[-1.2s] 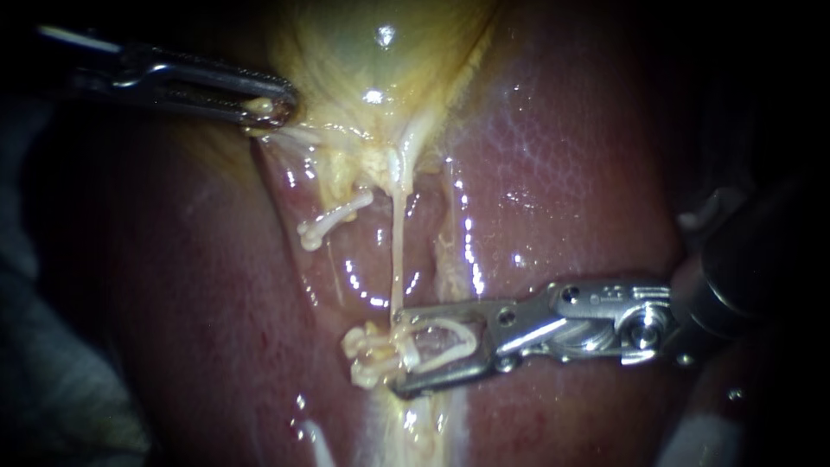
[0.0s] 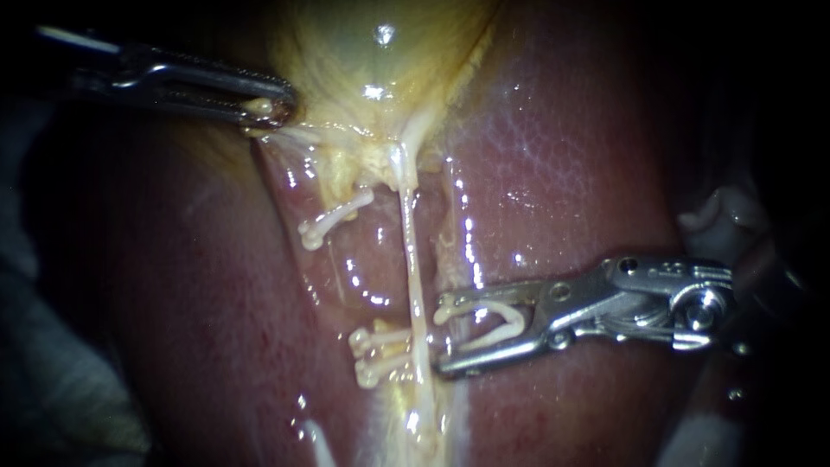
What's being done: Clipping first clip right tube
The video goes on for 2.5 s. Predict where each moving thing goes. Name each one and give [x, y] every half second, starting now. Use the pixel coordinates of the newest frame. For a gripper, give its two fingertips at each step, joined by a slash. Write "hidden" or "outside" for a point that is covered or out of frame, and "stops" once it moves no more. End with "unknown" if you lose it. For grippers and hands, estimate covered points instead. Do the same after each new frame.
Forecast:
white surgical clip: [481, 327] [458, 340] [434, 353] [414, 365] [409, 369] [407, 363]
right gripper: [438, 301]/[438, 370] [416, 315]/[416, 382] [394, 330]/[394, 394] [374, 344]/[374, 404] [365, 356]/[366, 403] [359, 365]/[363, 383]

